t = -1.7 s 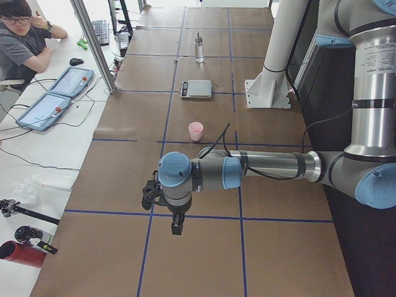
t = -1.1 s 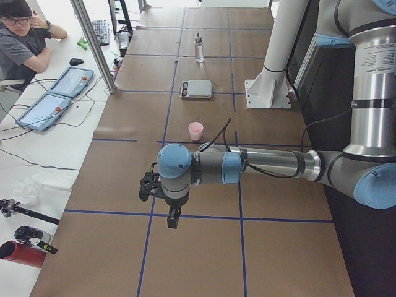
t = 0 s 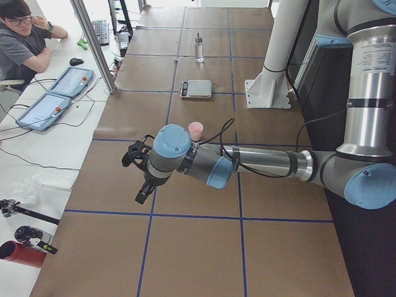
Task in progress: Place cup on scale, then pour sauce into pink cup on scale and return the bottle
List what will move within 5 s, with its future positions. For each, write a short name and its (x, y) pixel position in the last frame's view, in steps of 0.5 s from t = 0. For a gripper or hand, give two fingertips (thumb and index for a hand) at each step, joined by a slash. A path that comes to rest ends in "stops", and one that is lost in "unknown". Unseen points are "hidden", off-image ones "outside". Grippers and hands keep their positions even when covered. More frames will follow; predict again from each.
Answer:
pink cup: (196, 131) hidden hidden hidden hidden (196, 131) (194, 131) (188, 114) (182, 97) (178, 82) (186, 81)
person's hand with wristwatch: (35, 17)/(29, 19) (36, 10)/(28, 12) (36, 4)/(27, 6) (35, 2)/(25, 2) (32, 3)/(24, 2) (30, 5)/(23, 2) (31, 10)/(25, 6) stops
robot's left gripper: (141, 198)/(156, 178) (138, 188)/(155, 171) (152, 171)/(166, 153) (167, 154)/(176, 137) (188, 140)/(191, 124) (194, 136)/(194, 126) (191, 138)/(191, 131) (190, 131)/(190, 130) (177, 115)/(177, 114) (178, 83)/(178, 82) (188, 81)/(188, 81)

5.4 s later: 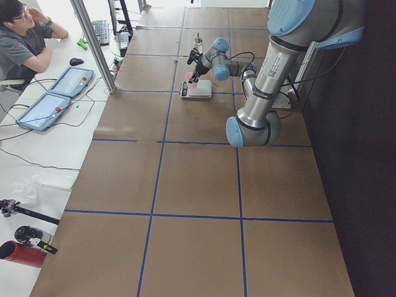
robot's left gripper: (190, 83)/(190, 82) (193, 83)/(193, 83) (193, 83)/(193, 82) (193, 84)/(194, 79) (190, 78)/(193, 67) (170, 89)/(178, 79) (144, 124)/(159, 116) (142, 192)/(157, 178) (159, 214)/(170, 194) (165, 212)/(175, 191) (165, 211)/(175, 190)
robot's right gripper: (195, 5)/(193, 1) (195, 5)/(193, 1) (196, 5)/(193, 2) (196, 5)/(193, 1) (195, 4)/(192, 1) (193, 1)/outside (194, 1)/outside (200, 9)/(199, 6) (210, 20)/(209, 16) (216, 36)/(215, 31) (214, 51)/(213, 45)

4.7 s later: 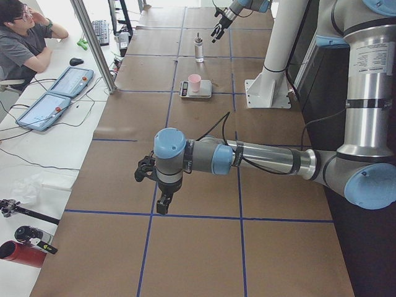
person's hand with wristwatch: (33, 14)/(27, 10) (33, 14)/(27, 10) (33, 14)/(27, 10) (33, 14)/(27, 10) (33, 14)/(27, 10) (33, 14)/(27, 10) (33, 14)/(27, 9) (33, 11)/(27, 7) stops
robot's right gripper: (216, 43)/(215, 37) (213, 54)/(212, 47) (208, 55)/(206, 48) (203, 54)/(202, 47) (201, 54)/(200, 47) (201, 55)/(200, 48) (199, 54)/(198, 48) (197, 51)/(197, 46) (196, 48)/(194, 42) (194, 48)/(192, 42) (192, 52)/(190, 44)

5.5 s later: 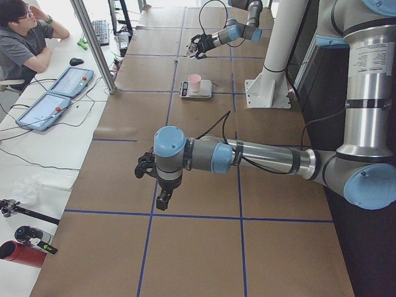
clear glass sauce bottle: (192, 48) (193, 52) (194, 56) (191, 59) (190, 61) (189, 61) (189, 61) (189, 61) (189, 60) (189, 59) (191, 53)
robot's right gripper: (193, 58)/(190, 49) (193, 60)/(190, 51) (192, 59)/(189, 51) (191, 61)/(187, 53) (189, 62)/(186, 56) (189, 62)/(185, 55) (189, 62)/(185, 55) (189, 62)/(185, 55) (189, 62)/(185, 55) (188, 61)/(185, 54) (191, 59)/(188, 49)

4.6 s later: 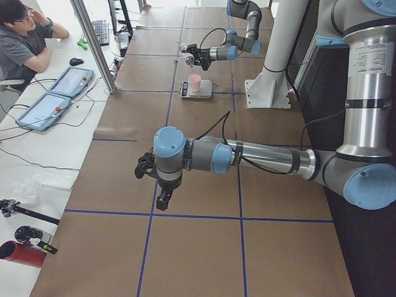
clear glass sauce bottle: (189, 59) (192, 52) (194, 49) (197, 47) stops
person's hand with wristwatch: (32, 13)/(27, 9) (32, 12)/(27, 8) (33, 9)/(28, 5) (34, 6)/(28, 2) (34, 5)/(28, 1) (33, 5)/(26, 2) (32, 8)/(27, 4) (33, 12)/(28, 7) stops
robot's right gripper: (188, 61)/(185, 53) (192, 59)/(188, 49) (197, 58)/(194, 50) (199, 55)/(197, 49) (200, 52)/(199, 47) stops

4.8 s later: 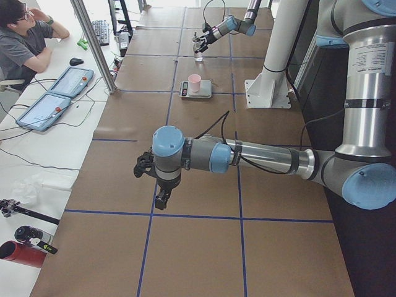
person's hand with wristwatch: (32, 13)/(27, 9) (32, 14)/(25, 10) (32, 15)/(24, 12) (32, 17)/(25, 14) (32, 19)/(26, 16) (33, 20)/(27, 17) (34, 20)/(28, 18) (36, 18)/(29, 19) (37, 17)/(31, 19) stops
robot's left gripper: (164, 206)/(174, 185) (164, 206)/(174, 185) (164, 206)/(174, 185) (165, 206)/(175, 186) (165, 207)/(175, 186) (165, 207)/(175, 186) (166, 207)/(176, 186) (169, 212)/(178, 191) (177, 220)/(185, 198) stops
robot's right gripper: (198, 54)/(198, 47) (198, 53)/(198, 46) (198, 53)/(199, 46) (202, 55)/(202, 48) (209, 56)/(208, 49) (213, 49)/(211, 43) (204, 37)/(202, 30) (192, 24)/(191, 18) (188, 12)/(187, 6) (191, 6)/(191, 1) (194, 2)/outside

